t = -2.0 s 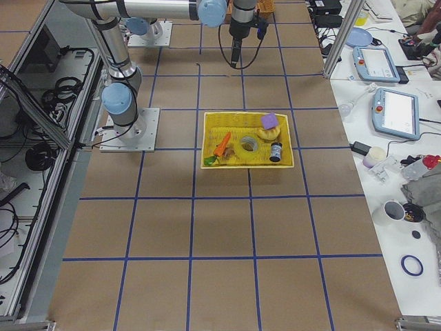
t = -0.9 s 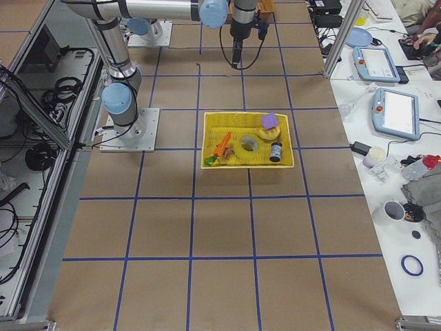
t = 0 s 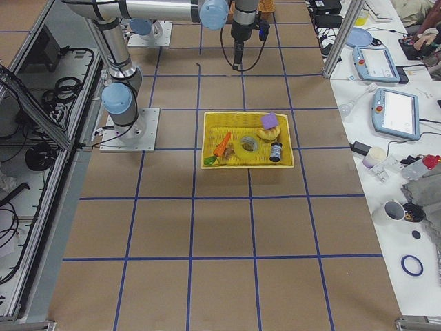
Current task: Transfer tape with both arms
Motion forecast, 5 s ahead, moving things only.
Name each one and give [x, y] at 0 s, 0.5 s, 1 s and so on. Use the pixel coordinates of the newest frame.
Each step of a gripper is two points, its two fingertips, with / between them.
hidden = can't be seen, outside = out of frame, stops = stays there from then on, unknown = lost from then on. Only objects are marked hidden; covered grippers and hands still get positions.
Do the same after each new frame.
yellow tape roll: [247, 148] [247, 148] [247, 148] [247, 148] [247, 148] [247, 147] [244, 123] [242, 99] [239, 78] [229, 69] [219, 62]
right gripper: [236, 70]/[236, 65] [239, 72]/[240, 67] [253, 101]/[254, 95] [260, 126]/[261, 120] [252, 137]/[253, 131] [245, 146]/[246, 141] [243, 120]/[245, 116] [242, 95]/[243, 91] [239, 71]/[240, 68] [229, 64]/[230, 60] [221, 57]/[221, 53]

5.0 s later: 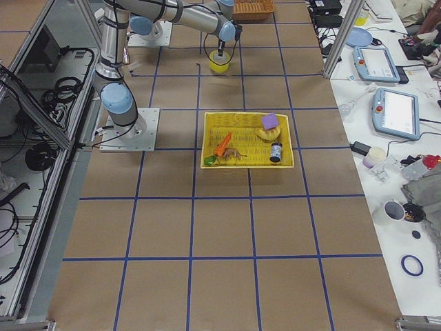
right gripper: [220, 57]/[220, 53] [229, 61]/[229, 58] [238, 66]/[238, 62] [242, 71]/[243, 66] [241, 72]/[242, 67] [238, 72]/[239, 67] [236, 70]/[237, 65] [235, 68]/[236, 63] stops

